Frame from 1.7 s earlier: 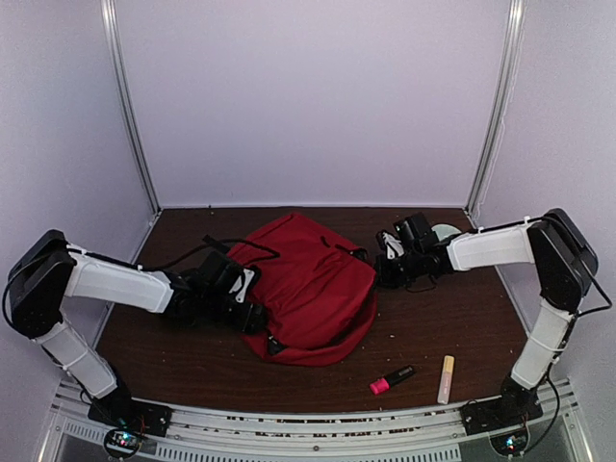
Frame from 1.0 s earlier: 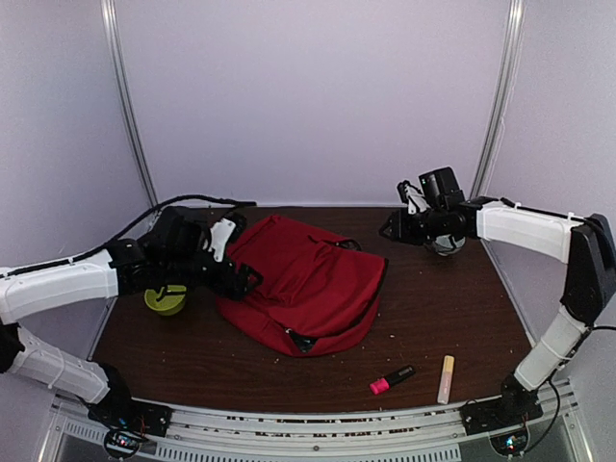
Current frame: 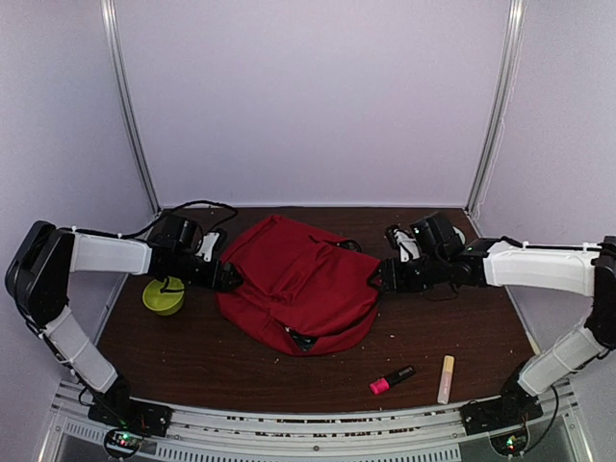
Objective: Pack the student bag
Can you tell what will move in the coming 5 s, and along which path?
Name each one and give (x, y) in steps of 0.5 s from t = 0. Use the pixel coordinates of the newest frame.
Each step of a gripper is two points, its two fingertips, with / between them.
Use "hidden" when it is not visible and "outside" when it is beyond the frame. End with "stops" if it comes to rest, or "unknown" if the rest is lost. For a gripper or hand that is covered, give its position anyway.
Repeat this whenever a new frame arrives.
red backpack: (297, 285) (299, 284) (301, 285) (301, 285) (302, 285) (302, 285) (299, 283) (302, 283) (307, 283) stops
left gripper: (243, 280)/(241, 283) (239, 275)/(238, 278) (241, 275)/(240, 278) (242, 275)/(241, 278) (244, 275)/(244, 278) (244, 275)/(243, 278) (238, 271)/(237, 274) (243, 266)/(242, 269) (250, 264)/(249, 267) (253, 263)/(252, 266) (254, 261)/(253, 264)
right gripper: (367, 281)/(369, 285) (321, 303)/(323, 307) (311, 328)/(315, 332) (309, 328)/(313, 332) (314, 334)/(321, 343) (315, 336)/(321, 342) (366, 331)/(369, 335) (319, 328)/(323, 332) (314, 335)/(318, 341) (313, 333)/(317, 338) (321, 327)/(324, 331)

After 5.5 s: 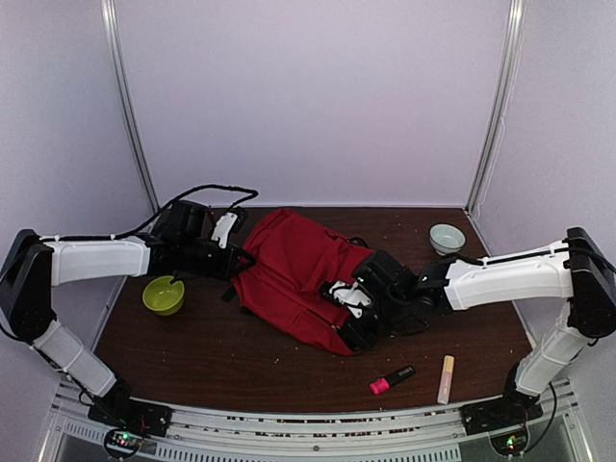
left gripper: (256, 260)/(255, 263) (249, 265)/(248, 268) (253, 275)/(250, 278) (289, 307)/(278, 314) (314, 334)/(304, 340) (309, 336)/(305, 339) (296, 333)/(293, 337) (299, 330)/(290, 334) (313, 331)/(300, 336) (337, 345)/(329, 350) (320, 334)/(318, 337)
right gripper: (338, 330)/(341, 334) (363, 333)/(366, 336) (368, 334)/(370, 337) (363, 336)/(365, 339) (361, 336)/(363, 339) (361, 331)/(363, 334) (379, 308)/(381, 311) (377, 306)/(379, 309) (368, 313)/(370, 316) (369, 316)/(371, 318) (374, 300)/(376, 303)

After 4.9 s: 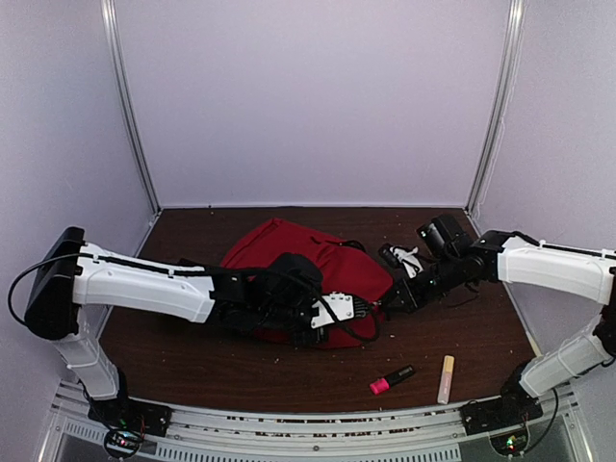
red backpack: (302, 284) (294, 283) (290, 286) (286, 290) (286, 291) (284, 287) (283, 293) (284, 297) (285, 297) (282, 295) (280, 295)
left gripper: (327, 336)/(324, 340) (301, 327)/(298, 331) (291, 333)/(288, 337) (286, 343)/(283, 346) (266, 352)/(263, 355) (246, 339)/(244, 342) (242, 347)/(239, 351) (292, 354)/(278, 362) (322, 343)/(313, 350) (313, 337)/(311, 341) (294, 332)/(291, 336)
right gripper: (379, 303)/(381, 306) (359, 291)/(360, 294) (339, 302)/(341, 305) (319, 319)/(321, 322) (312, 314)/(314, 317) (347, 285)/(349, 288) (353, 293)/(355, 296) (349, 303)/(351, 306) (353, 302)/(355, 305) (356, 301)/(358, 304) (350, 286)/(352, 289)

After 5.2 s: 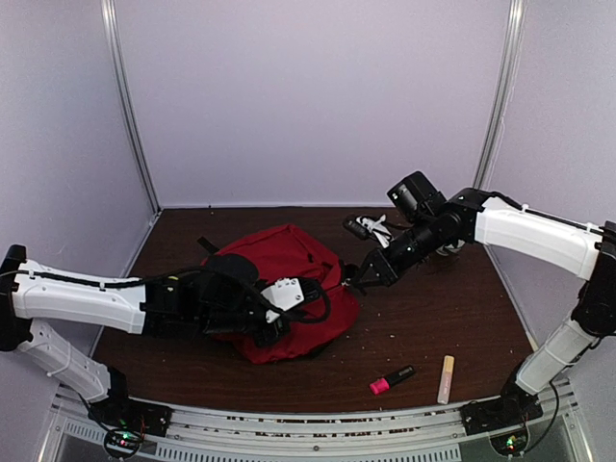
red backpack: (279, 295) (277, 295) (280, 299) (270, 310) (270, 307) (269, 306) (270, 306) (271, 309) (274, 312) (284, 303) (301, 282)
left gripper: (288, 330)/(285, 334) (276, 336)/(273, 340) (280, 358)/(277, 362) (303, 363)/(300, 367) (290, 356)/(288, 360) (285, 351)/(282, 354) (281, 349)/(278, 353) (278, 359)/(275, 363) (277, 375)/(274, 379) (277, 326)/(273, 332) (274, 259)/(268, 265)
right gripper: (348, 281)/(350, 284) (364, 278)/(366, 281) (364, 288)/(366, 291) (330, 314)/(332, 317) (335, 310)/(337, 313) (340, 298)/(342, 300) (344, 287)/(346, 290) (346, 296)/(348, 299) (350, 306)/(352, 309) (355, 271)/(357, 274) (358, 214)/(360, 216)

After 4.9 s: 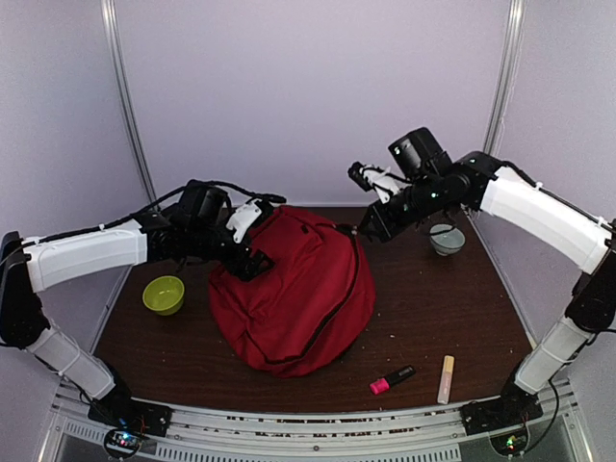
red backpack: (293, 292) (321, 284) (328, 310) (334, 319) (338, 320) (330, 303) (315, 280) stops
left gripper: (273, 262)/(268, 269) (304, 252)/(297, 260) (348, 250)/(339, 261) (369, 253)/(361, 262) (377, 259)/(373, 263) (355, 249)/(351, 253) (327, 242)/(325, 246) stops
right gripper: (357, 229)/(359, 232) (366, 207)/(367, 211) (375, 237)/(376, 241) (382, 250)/(383, 254) (387, 254)/(388, 258) (379, 242)/(380, 245) (364, 245)/(365, 249) (381, 241)/(379, 256) (367, 233)/(367, 251) (355, 235)/(354, 249) (358, 243)/(359, 248)

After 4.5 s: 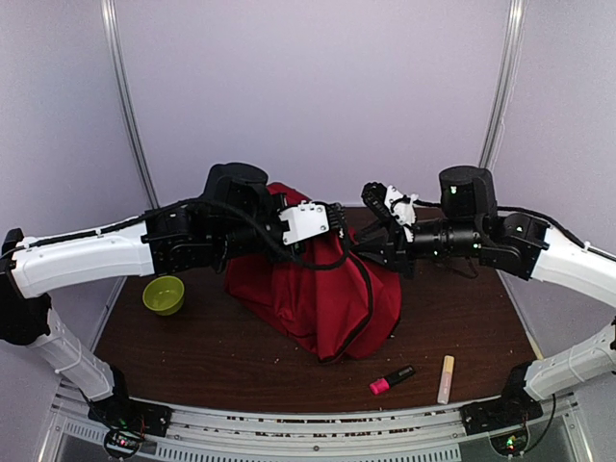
left gripper: (324, 240)/(322, 244) (324, 240)/(322, 244) (318, 230)/(316, 234) (316, 236)/(314, 240) (316, 236)/(314, 240) (316, 237)/(314, 241) (316, 237)/(314, 241) (316, 238)/(314, 242) (319, 242)/(317, 246) (316, 241)/(314, 245) (307, 235)/(305, 239)
right gripper: (354, 235)/(353, 249) (358, 243)/(359, 247) (387, 283)/(388, 287) (378, 217)/(374, 230) (358, 223)/(357, 233) (342, 230)/(344, 236) (342, 231)/(343, 238) (339, 237)/(341, 246) (348, 240)/(350, 246) (364, 251)/(366, 255) (387, 270)/(389, 274)

